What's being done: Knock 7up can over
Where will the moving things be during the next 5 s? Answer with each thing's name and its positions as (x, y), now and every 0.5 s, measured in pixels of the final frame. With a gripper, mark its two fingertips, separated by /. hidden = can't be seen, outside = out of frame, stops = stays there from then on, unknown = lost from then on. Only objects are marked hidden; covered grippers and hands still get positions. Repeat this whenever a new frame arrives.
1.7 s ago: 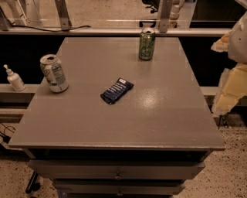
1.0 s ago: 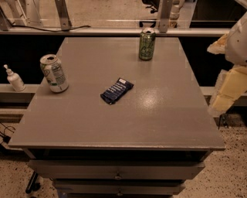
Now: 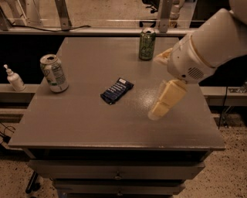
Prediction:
white and green 7up can: (54, 73) (54, 73) (54, 73) (54, 73) (54, 73) (54, 73) (54, 73) (54, 72) (59, 69) (69, 66) (84, 60)
robot gripper: (152, 117)/(155, 59) (137, 117)/(144, 61) (123, 118)/(132, 62) (100, 117)/(114, 67) (79, 110)/(97, 64) (61, 100)/(82, 58) (47, 91)/(70, 54) (42, 80)/(58, 58) (49, 75)/(62, 59) (60, 72)/(72, 57) (76, 66)/(85, 51)

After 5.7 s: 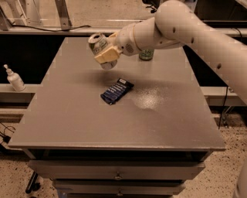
white and green 7up can: (103, 51) (108, 55) (112, 62) (112, 67) (111, 71) (109, 70) (105, 67) (102, 63) stops
robot gripper: (96, 59)/(102, 43) (103, 64)/(107, 47) (111, 72)/(111, 54) (112, 77)/(111, 59) (112, 81)/(110, 63) (109, 82)/(108, 63) (111, 86)/(102, 59) (114, 90)/(99, 52) (119, 80)/(109, 39) (128, 72)/(127, 29) (138, 70)/(145, 26)

